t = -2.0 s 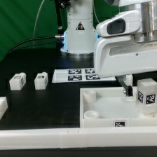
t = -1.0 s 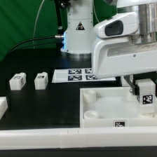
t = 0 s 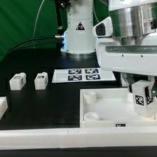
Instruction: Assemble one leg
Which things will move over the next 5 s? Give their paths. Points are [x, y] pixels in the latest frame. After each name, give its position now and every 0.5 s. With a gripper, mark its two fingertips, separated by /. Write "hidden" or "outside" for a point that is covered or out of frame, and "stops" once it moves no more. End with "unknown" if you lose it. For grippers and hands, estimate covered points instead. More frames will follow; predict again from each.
white table leg with tags: [144, 98] [144, 99] [145, 99] [146, 99] [146, 99] [146, 99] [146, 99] [145, 99] [146, 100] [148, 102] [149, 102]
gripper: [137, 93]/[148, 95] [140, 92]/[147, 96] [137, 90]/[151, 99] [133, 92]/outside [130, 95]/outside [134, 95]/outside [138, 95]/[153, 93] [137, 94]/[152, 94] [137, 93]/[148, 96] [141, 93]/[147, 97] [139, 91]/[155, 99]

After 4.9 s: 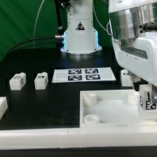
gripper: [139, 90]/[153, 100] [135, 92]/outside [130, 98]/outside [132, 99]/outside [139, 98]/[154, 96] [138, 97]/[154, 97] [139, 96]/[151, 99] [142, 94]/[147, 101] [145, 94]/[145, 101] [143, 91]/[151, 106] [134, 93]/outside

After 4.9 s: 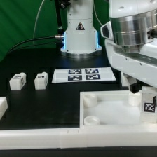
white table leg with tags: [149, 105] [149, 105] [145, 105] [142, 104] [143, 104] [146, 103] [148, 103] [147, 102] stops
white square tabletop: [120, 112] [120, 112] [118, 111] [116, 111] [116, 111] [118, 110] [120, 108] [119, 108] [119, 109] stops
gripper: [136, 93]/outside [127, 95]/outside [128, 98]/[156, 97] [134, 98]/[150, 97] [136, 96]/[151, 98] [144, 94]/[155, 99] [151, 94]/[153, 101] [156, 94]/[153, 102] [156, 92]/[152, 104] [156, 90]/[152, 106] [156, 90]/[152, 106]

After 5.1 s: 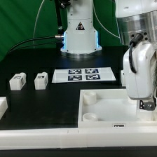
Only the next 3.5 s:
gripper: [156, 91]/[152, 106] [147, 91]/[154, 106] [136, 93]/outside [129, 97]/outside [135, 98]/[154, 100] [137, 98]/[151, 100] [140, 96]/[150, 101] [146, 95]/[149, 102]

